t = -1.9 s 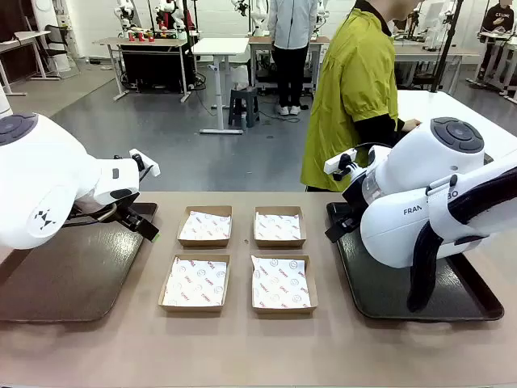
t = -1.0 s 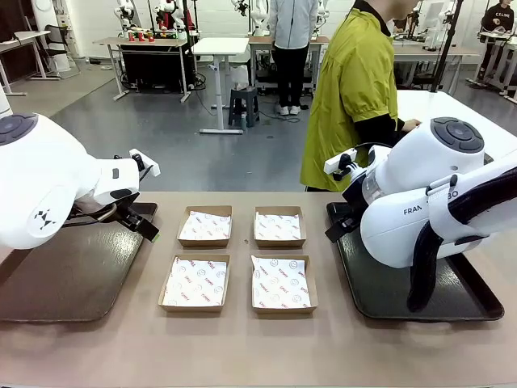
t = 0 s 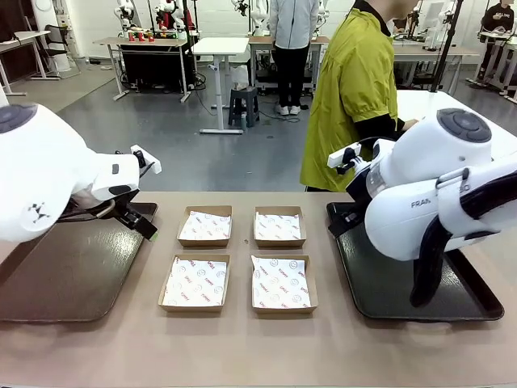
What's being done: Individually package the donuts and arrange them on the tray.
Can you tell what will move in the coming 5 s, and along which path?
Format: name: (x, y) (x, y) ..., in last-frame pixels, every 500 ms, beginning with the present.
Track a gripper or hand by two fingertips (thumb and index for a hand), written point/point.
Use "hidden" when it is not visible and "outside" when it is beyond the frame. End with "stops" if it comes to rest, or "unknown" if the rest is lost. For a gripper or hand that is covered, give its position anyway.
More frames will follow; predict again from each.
small black serving tray: hidden hidden hidden hidden hidden hidden (299, 134) (249, 140) (241, 154) (236, 163) (230, 171)
yellow sprinkled donut: hidden hidden hidden hidden hidden hidden (312, 124) (268, 129) (263, 141) (259, 147) (252, 154)
dark donut with white drizzle: hidden hidden hidden hidden hidden hidden (281, 121) (237, 124) (229, 136) (221, 142) (212, 150)
red glazed donut: hidden hidden hidden hidden hidden hidden (284, 130) (233, 135) (222, 150) (214, 160) (208, 169)
chocolate sprinkled donut: hidden hidden hidden hidden hidden hidden (314, 134) (264, 140) (256, 156) (254, 165) (250, 173)
hand on the left: outside outside (426, 148)/(430, 158) (401, 151)/(403, 161) (355, 140)/(353, 149) (310, 130)/(304, 138) (256, 122)/(247, 128) (207, 126)/(198, 131) (196, 139)/(188, 145) (183, 146)/(175, 153) (173, 156)/(165, 163)
hand on the right: (418, 122)/(422, 128) outside (410, 113)/(415, 119) (399, 116)/(403, 122) (385, 121)/(389, 127) (370, 126)/(376, 132) (341, 132)/(349, 138) (297, 137)/(305, 144) (294, 151)/(303, 157) (295, 157)/(305, 164) (290, 163)/(299, 169)
robot's left gripper: (154, 238)/(128, 219) (117, 233)/(92, 209) (90, 235)/(65, 209) (97, 237)/(73, 218) (58, 201)/(59, 218) (2, 196)/(10, 229) outside outside stops
robot's right gripper: (360, 216)/(333, 234) (403, 209)/(371, 228) (431, 216)/(397, 237) (423, 220)/(390, 233) (466, 215)/(458, 189) outside outside outside stops

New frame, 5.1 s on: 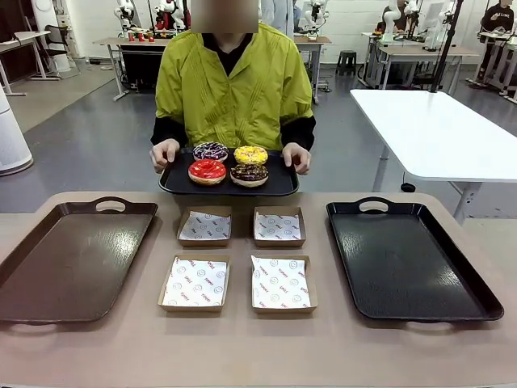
small black serving tray: (229, 172) (234, 166) (240, 160) (246, 154) (249, 152) (251, 151) stops
yellow sprinkled donut: (250, 156) (255, 150) (260, 144) (265, 138) (267, 138) (269, 138) stops
dark donut with white drizzle: (210, 152) (216, 146) (222, 141) (228, 135) (230, 135) (233, 134) stops
red glazed donut: (207, 171) (213, 165) (219, 158) (225, 151) (228, 149) (231, 147) stops
chocolate sprinkled donut: (249, 175) (254, 168) (259, 161) (263, 154) (266, 153) (268, 151) stops
hand on the left: (171, 158)/(163, 166) (179, 154)/(171, 160) (186, 149)/(178, 154) (194, 145)/(186, 149) (197, 144)/(189, 148) (200, 143)/(192, 148) stops
hand on the right: (288, 164)/(298, 170) (292, 158)/(301, 164) (296, 151)/(305, 157) (300, 145)/(308, 151) (302, 146)/(310, 151) (304, 147)/(311, 151) (305, 149)/(312, 153) stops
robot's right gripper: outside outside outside outside outside outside outside (440, 209)/(399, 185) (400, 221)/(357, 202) (404, 215)/(361, 195) (404, 214)/(360, 195)

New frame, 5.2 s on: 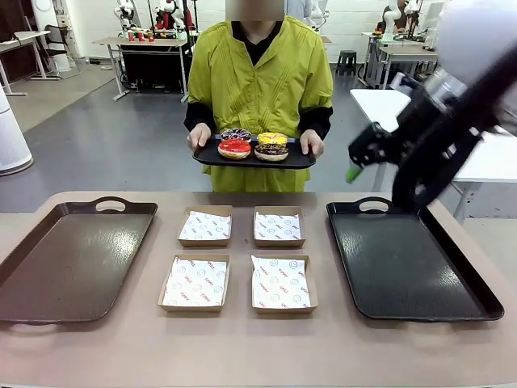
paper-lined cardboard box: (279, 226) (279, 226) (279, 226) (279, 226) (279, 226) (279, 226) (279, 226) (279, 226) (279, 226) (284, 215) (288, 204)
hand on the right: (305, 153)/(313, 156) (303, 152)/(312, 155) (302, 151)/(311, 154) (302, 148)/(311, 152) (301, 143)/(309, 150) (301, 145)/(309, 151) stops
robot's right gripper: (393, 196)/(349, 180) (352, 142)/(313, 133) (329, 169)/(291, 163) (328, 169)/(289, 164) (326, 193)/(291, 189) (318, 218)/(285, 216) (317, 221)/(285, 221) (303, 226)/(298, 226) (306, 227)/(297, 227) (301, 226)/(301, 226) (309, 205)/(308, 205)

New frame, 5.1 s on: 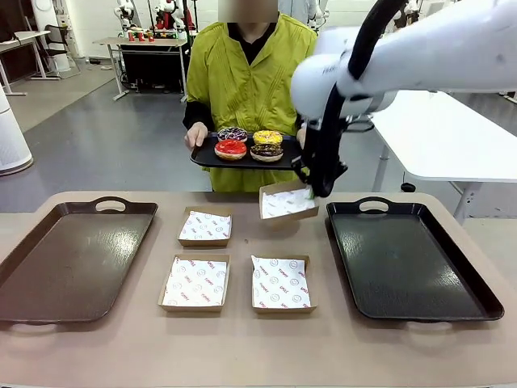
small black serving tray: (250, 152) (250, 152) (250, 153) (250, 153) (249, 153) (251, 153) (255, 157) (253, 159) (250, 161) (239, 163) (233, 163)
yellow sprinkled donut: (267, 138) (267, 138) (267, 137) (267, 137) (265, 134) (263, 107) (277, 138) (286, 156) (291, 167) (334, 164) (380, 177)
dark donut with white drizzle: (233, 135) (232, 135) (232, 136) (231, 136) (230, 137) (232, 137) (234, 139) (232, 142) (230, 144) (218, 147) (214, 146)
red glazed donut: (230, 150) (230, 150) (230, 151) (230, 151) (229, 151) (231, 152) (236, 155) (234, 158) (232, 160) (218, 163) (212, 162)
chocolate sprinkled donut: (267, 152) (266, 152) (266, 152) (265, 152) (264, 152) (267, 153) (270, 156) (269, 158) (268, 160) (256, 163) (251, 163)
paper-lined cardboard box: (288, 202) (294, 184) (299, 167) (299, 167) (299, 167) (299, 167) (299, 167) (299, 167) (299, 169) (342, 164) (390, 176)
hand on the left: (199, 145)/(192, 149) (207, 133)/(208, 132) (216, 122)/(224, 115) (257, 131)/(272, 132) (257, 134)/(279, 136) (252, 111)/(279, 107) (260, 144)/(294, 134) (236, 151)/(252, 151) (204, 148)/(196, 161) (183, 154)/(176, 161) (177, 155)/(170, 159)
hand on the right: (303, 147)/(311, 152) (304, 147)/(311, 152) (305, 146)/(312, 151) (304, 146)/(312, 150) (303, 145)/(311, 150) (304, 146)/(312, 151) (307, 148)/(315, 153) (306, 150)/(314, 155) (304, 151)/(312, 156) (294, 156)/(301, 161) (290, 157)/(297, 162)
robot's left gripper: outside outside outside outside outside outside outside outside outside outside (83, 150)/(56, 176)
robot's right gripper: (314, 196)/(314, 196) (327, 163)/(326, 163) (326, 163)/(325, 163) (326, 163)/(325, 163) (326, 163)/(325, 163) (326, 163)/(325, 163) (326, 163)/(325, 163) (326, 163)/(325, 163) (326, 163)/(325, 163) (367, 160)/(367, 160) (425, 167)/(424, 167)

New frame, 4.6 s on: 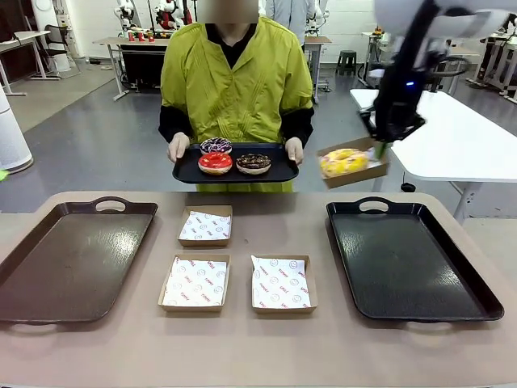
small black serving tray: (236, 163) (232, 162) (238, 161) (251, 156) (258, 154) stops
yellow sprinkled donut: (344, 162) (389, 180) (385, 196) (385, 195) (385, 195) (384, 196) (377, 203) (371, 209) (364, 218) (358, 221) (358, 225)
dark donut with white drizzle: (216, 147) (213, 146) (217, 145) (230, 141) (238, 138) stops
red glazed donut: (215, 163) (212, 162) (217, 159) (230, 154) (238, 152) stops
chocolate sprinkled donut: (253, 163) (250, 162) (255, 159) (268, 155) (274, 154) stops
paper-lined cardboard box: (352, 162) (400, 179) (394, 193) (394, 193) (394, 193) (393, 195) (386, 202) (379, 207) (371, 217) (365, 220) (366, 224)
hand on the left: (179, 156)/(174, 160) (176, 155)/(170, 159) (180, 153)/(174, 158) (195, 149)/(190, 154) (202, 145)/(198, 150) stops
hand on the right: (292, 158)/(298, 162) (290, 157)/(296, 162) (294, 154)/(301, 158) (306, 150)/(313, 155) (312, 149)/(318, 154) stops
robot's left gripper: (8, 180)/(0, 214) (100, 150)/(70, 172) (158, 177)/(122, 184) (188, 209)/(153, 208) (191, 209)/(158, 207) (191, 210)/(157, 208) (188, 213)/(155, 212) (190, 216)/(157, 217) (193, 220)/(160, 221) (193, 222)/(161, 223) (183, 225)/(175, 225)
robot's right gripper: (384, 157)/(384, 157) (425, 174)/(425, 174) (418, 191)/(418, 191) (419, 190)/(418, 190) (419, 190)/(418, 190) (419, 190)/(418, 190) (408, 199)/(408, 199) (401, 205)/(400, 204) (393, 214)/(393, 213) (387, 216)/(386, 216) (400, 217)/(374, 214)

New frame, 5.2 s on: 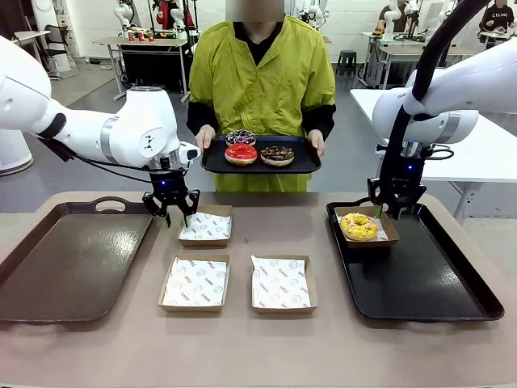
dark donut with white drizzle: (241, 139) (241, 138) (240, 137) (238, 136) (237, 134) (237, 134) (237, 134) (230, 137) (218, 148) (207, 173) (206, 177)
paper-lined cardboard box: (205, 226) (203, 226) (201, 217) (199, 204) (201, 175) (201, 170) (201, 172) stops
hand on the left: (206, 146)/(200, 151) (206, 146)/(200, 151) (205, 144)/(199, 149) (203, 143)/(197, 147) (207, 131)/(199, 136) (224, 130)/(217, 136) (243, 132)/(238, 139) (246, 135)/(240, 143) (237, 145)/(228, 154) (229, 164)/(218, 175) (233, 139)/(224, 143)
robot's left gripper: (186, 226)/(172, 227) (182, 228)/(179, 228) (181, 226)/(180, 226) (175, 204)/(175, 204) (175, 168)/(175, 168) stops
robot's right gripper: (397, 218)/(375, 216) (404, 216)/(371, 213) (406, 214)/(372, 209) (451, 191)/(420, 171) (508, 169)/(501, 132) outside outside stops

